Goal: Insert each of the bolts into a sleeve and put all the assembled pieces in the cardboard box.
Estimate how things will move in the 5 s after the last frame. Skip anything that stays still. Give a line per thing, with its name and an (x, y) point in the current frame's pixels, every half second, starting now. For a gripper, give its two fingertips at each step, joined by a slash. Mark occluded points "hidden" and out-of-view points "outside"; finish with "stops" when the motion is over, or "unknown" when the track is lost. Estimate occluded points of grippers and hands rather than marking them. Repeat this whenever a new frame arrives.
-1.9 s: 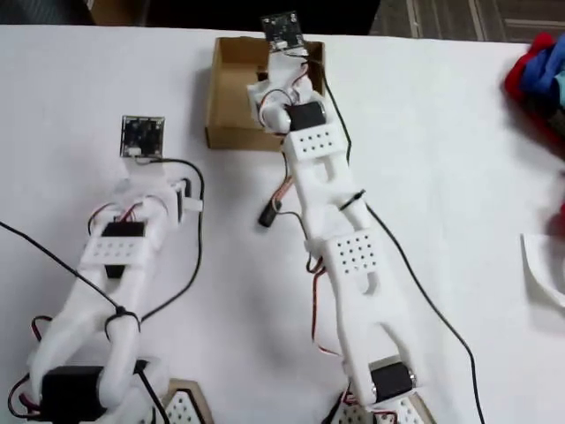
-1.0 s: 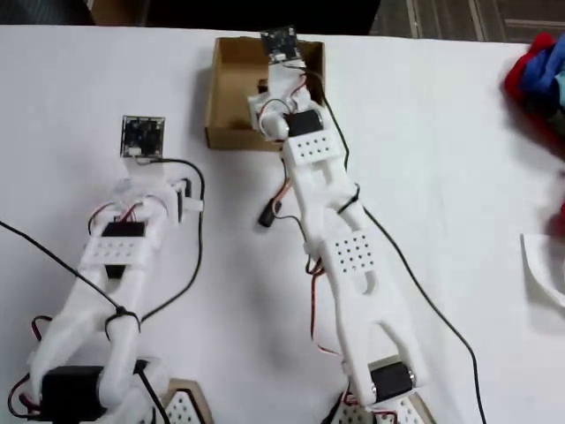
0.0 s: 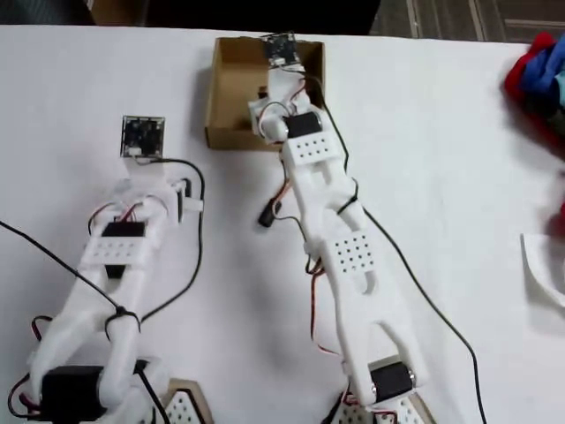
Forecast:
assembled bolt and black sleeve: (267, 98) (255, 107) (243, 116) (236, 122) stops
black sleeve: (269, 212) (269, 212) (269, 212) (269, 212) (269, 212) (269, 212) (269, 212) (269, 212) (272, 215) (279, 222) hidden
left gripper: (148, 205)/(159, 205) (148, 205)/(159, 205) (148, 205)/(159, 205) (148, 205)/(159, 205) (148, 205)/(159, 205) (148, 205)/(159, 205) (148, 205)/(159, 205) (148, 205)/(159, 205) (148, 205)/(159, 205) (148, 205)/(159, 205) (123, 208)/(133, 206)
right gripper: (263, 104)/(275, 101) (269, 105)/(285, 101) (275, 106)/(294, 101) (282, 106)/(305, 102) (290, 123)/(311, 115) (289, 158)/(311, 151) (262, 195)/(285, 187) (261, 205)/(287, 201) (267, 210)/(293, 208) (269, 218)/(295, 212) (274, 222)/(296, 210)

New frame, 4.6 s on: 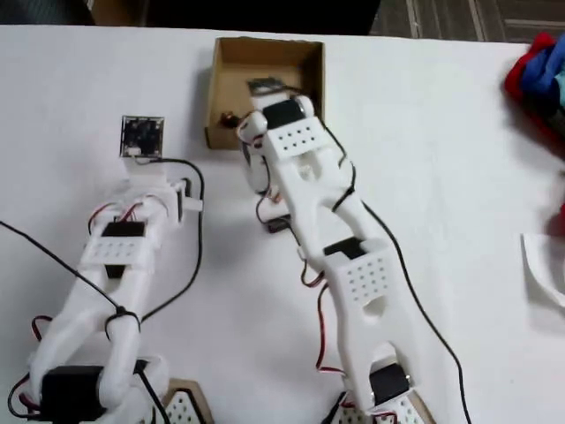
left gripper: (148, 205)/(159, 205) (117, 208)/(127, 206) (85, 212)/(94, 207) (75, 214)/(84, 207) stops
right gripper: (269, 219)/(295, 213) (275, 223)/(296, 210) (282, 227)/(298, 207) (276, 236)/(290, 215) (277, 230)/(292, 210) (280, 221)/(296, 203) (277, 225)/(292, 207) (273, 228)/(288, 210) (272, 225)/(285, 210) (272, 221)/(282, 209) (274, 219)/(282, 209)

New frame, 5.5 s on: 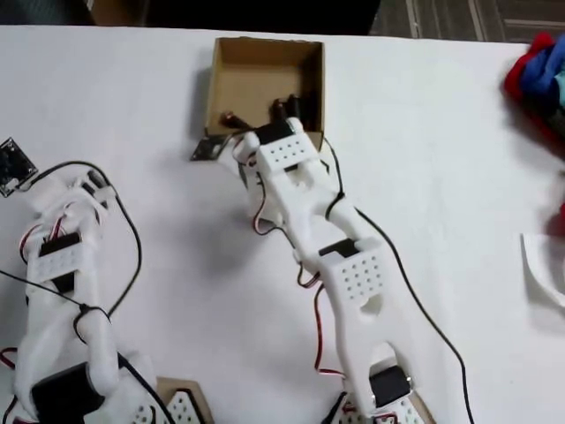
left gripper: (75, 214)/(84, 207) (75, 214)/(84, 207) (75, 214)/(84, 207) (119, 201)/(130, 198) (192, 181)/(207, 185) (228, 172)/(245, 180) (255, 165)/(273, 177) (282, 159)/(301, 175) (282, 162)/(299, 176) (285, 163)/(297, 174) (294, 155)/(301, 163)
right gripper: (275, 218)/(284, 208) (279, 216)/(288, 207) (292, 208)/(301, 199) (327, 197)/(337, 189) (383, 179)/(395, 174) (395, 183)/(408, 180) (397, 193)/(410, 191) (399, 202)/(411, 202) stops

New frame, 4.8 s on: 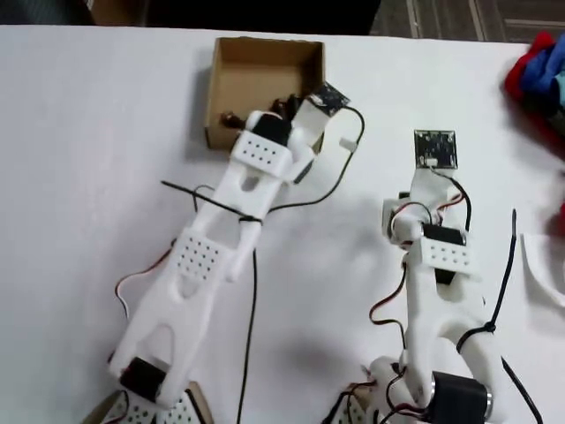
copper-coloured bolt: hidden hidden (314, 113) hidden (267, 118) (269, 110) (278, 103) (315, 115) (321, 123) (308, 129) (318, 134)
black sleeve: (405, 200) (404, 199) (396, 199) (372, 196) (356, 196) (343, 189) (334, 181) (340, 175) (342, 174) (341, 176) hidden
left gripper: (288, 164)/(296, 172) (301, 141)/(309, 149) (307, 114)/(317, 122) (274, 122)/(285, 129) (261, 118)/(272, 124) (263, 105)/(274, 111) (274, 96)/(285, 103) (313, 110)/(324, 116) (321, 117)/(332, 123) (308, 120)/(319, 127) (318, 124)/(329, 132)
right gripper: (399, 202)/(411, 202) (398, 202)/(410, 202) (390, 202)/(402, 202) (366, 200)/(379, 199) (350, 200)/(364, 198) (336, 190)/(351, 189) (326, 180)/(342, 179) (333, 176)/(349, 175) stops

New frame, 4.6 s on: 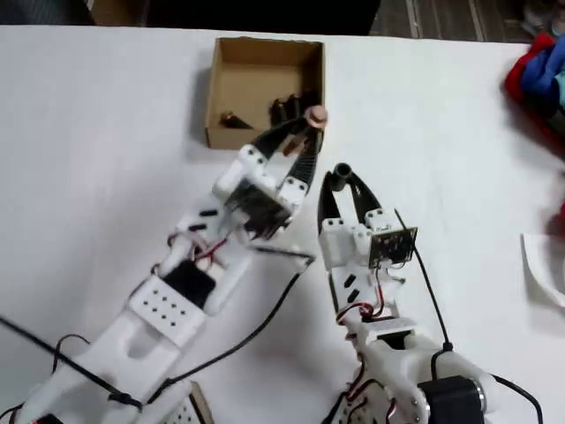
copper-coloured bolt: (305, 131) (321, 135) (336, 139) (349, 137) (350, 133) (345, 128) (343, 127) (353, 139) (350, 146) (350, 151) (349, 150)
left gripper: (305, 121)/(317, 128) (321, 125)/(332, 133) (336, 130)/(346, 137) (345, 132)/(356, 139) (346, 127)/(358, 133) (341, 123)/(352, 128) (339, 122)/(350, 128) (348, 136)/(359, 141) (344, 143)/(356, 148) stops

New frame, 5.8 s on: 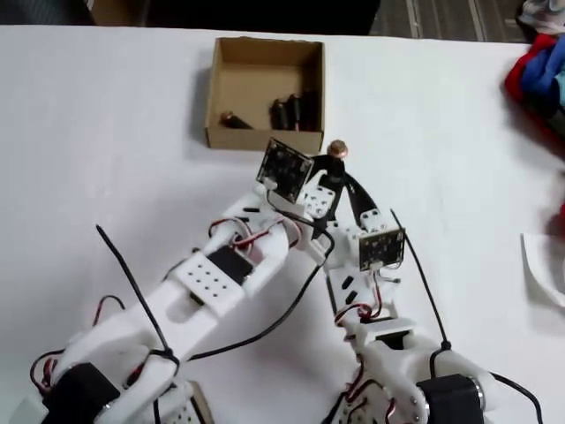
copper-coloured bolt: (336, 156) (337, 168) (336, 171) (324, 161) (314, 144) (311, 109) (283, 92) (269, 89) (269, 96) (259, 108) (247, 117)
black sleeve: (335, 178) (335, 179) (335, 180) (323, 170) (314, 154) (312, 117) (285, 98) (270, 94) (271, 100) (261, 111) (250, 119)
left gripper: (329, 158)/(342, 162) (328, 151)/(351, 163) (276, 132)/(302, 140) (203, 154)/(230, 159) (145, 174)/(173, 175) (147, 182)/(175, 183) (149, 184)/(177, 186) stops
right gripper: (328, 178)/(344, 175) (328, 178)/(347, 175) (328, 178)/(346, 176) (315, 170)/(332, 167) (306, 156)/(322, 153) (305, 121)/(319, 118) (279, 104)/(292, 100) (265, 99)/(278, 96) (265, 104)/(278, 101) (273, 106)/(290, 104) (280, 106)/(302, 104)

